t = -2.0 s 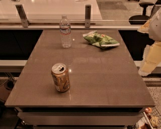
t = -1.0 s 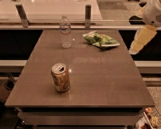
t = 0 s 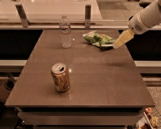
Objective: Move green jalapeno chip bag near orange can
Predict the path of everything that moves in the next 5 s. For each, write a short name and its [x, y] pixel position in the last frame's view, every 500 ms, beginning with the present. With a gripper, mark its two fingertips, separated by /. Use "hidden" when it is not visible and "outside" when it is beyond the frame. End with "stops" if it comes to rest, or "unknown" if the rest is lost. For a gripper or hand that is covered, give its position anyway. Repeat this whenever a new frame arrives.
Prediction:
robot gripper: [114, 47]/[128, 24] [109, 44]/[123, 26] [106, 43]/[120, 27] [102, 47]/[115, 31] [100, 48]/[113, 33] [98, 47]/[111, 33] [96, 47]/[110, 33] [96, 48]/[109, 34] [96, 47]/[107, 36] [96, 46]/[106, 37] [97, 44]/[105, 37]

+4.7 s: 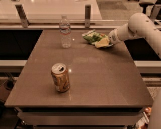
green jalapeno chip bag: [98, 39] [98, 38] [99, 38] [100, 37] [103, 34] [107, 33] [112, 34] [112, 40] [110, 50] [108, 59] [107, 64]
robot gripper: [96, 46]/[105, 37] [98, 44]/[104, 37] [100, 42]/[104, 38] [101, 40]/[105, 36] [105, 38]/[108, 33] [109, 37]/[112, 32] [113, 38]/[116, 32] [114, 45]/[117, 38] [113, 56]/[117, 48] [111, 66]/[116, 57] [110, 71]/[115, 62]

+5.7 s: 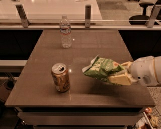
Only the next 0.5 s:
green jalapeno chip bag: [105, 71] [103, 76]
robot gripper: [108, 78]/[113, 68] [106, 87]/[115, 64]

